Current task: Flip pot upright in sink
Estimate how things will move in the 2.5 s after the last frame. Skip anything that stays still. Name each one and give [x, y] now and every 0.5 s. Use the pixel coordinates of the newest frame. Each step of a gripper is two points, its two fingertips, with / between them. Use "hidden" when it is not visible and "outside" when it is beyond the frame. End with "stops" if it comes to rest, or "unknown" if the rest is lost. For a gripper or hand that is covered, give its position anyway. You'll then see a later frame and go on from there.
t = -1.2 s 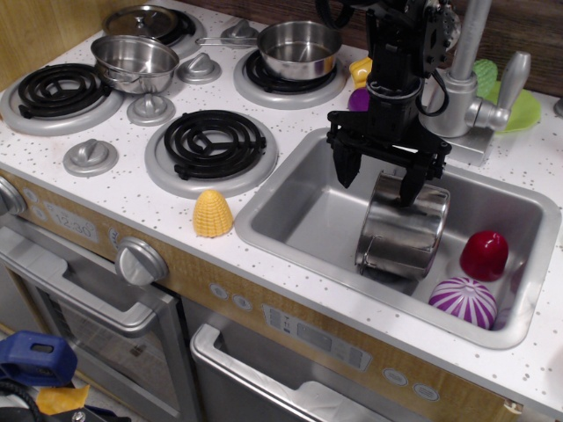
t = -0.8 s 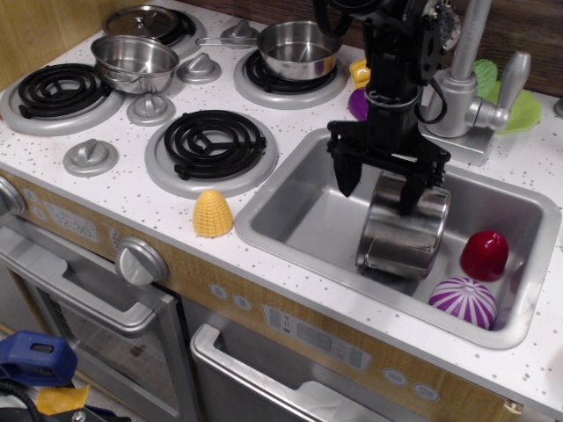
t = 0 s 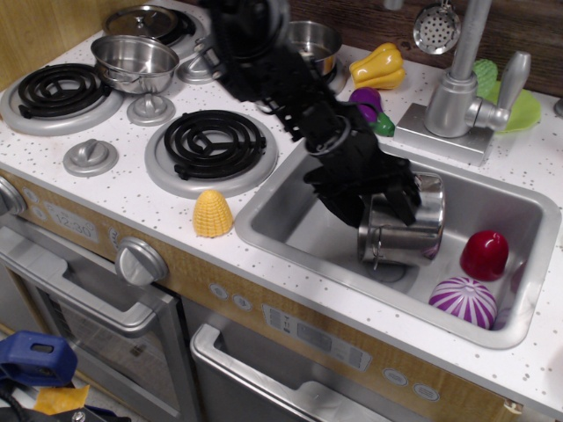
steel pot with side handles: [402, 219] [401, 220] [402, 220] [389, 219] [367, 217] [348, 216]
black robot gripper: [362, 228]/[411, 223] [354, 211]/[403, 204] [375, 214]/[419, 205] [382, 214]/[417, 206] [379, 213]/[402, 208] [376, 212]/[390, 210]

